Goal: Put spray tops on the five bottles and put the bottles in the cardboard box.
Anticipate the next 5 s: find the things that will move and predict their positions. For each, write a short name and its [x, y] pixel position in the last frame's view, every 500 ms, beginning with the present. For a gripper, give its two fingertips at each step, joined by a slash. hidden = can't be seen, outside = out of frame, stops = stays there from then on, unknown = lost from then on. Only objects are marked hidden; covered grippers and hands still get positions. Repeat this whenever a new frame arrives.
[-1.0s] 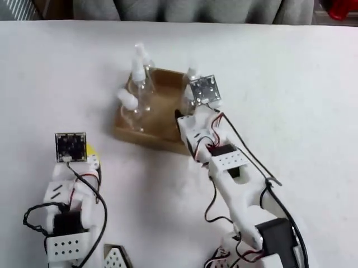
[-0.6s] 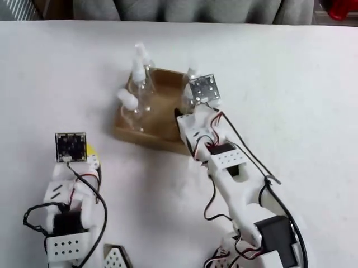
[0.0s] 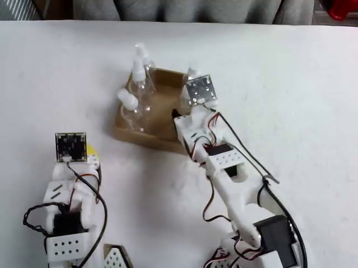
left gripper: [79, 144]/[87, 143] [79, 144]/[87, 143] [79, 144]/[87, 143] [79, 144]/[87, 143] [79, 144]/[87, 143] [79, 144]/[87, 143] [82, 150]/[90, 150] [88, 167]/[96, 168] [89, 175]/[97, 176] stops
right gripper: [175, 109]/[194, 108] [177, 112]/[195, 111] [175, 113]/[195, 112] [174, 115]/[195, 112] [177, 116]/[195, 114] [180, 117]/[195, 115] [206, 138]/[215, 137] [213, 163]/[221, 162] [215, 180]/[222, 179] [215, 182]/[222, 181] [215, 185]/[222, 184]

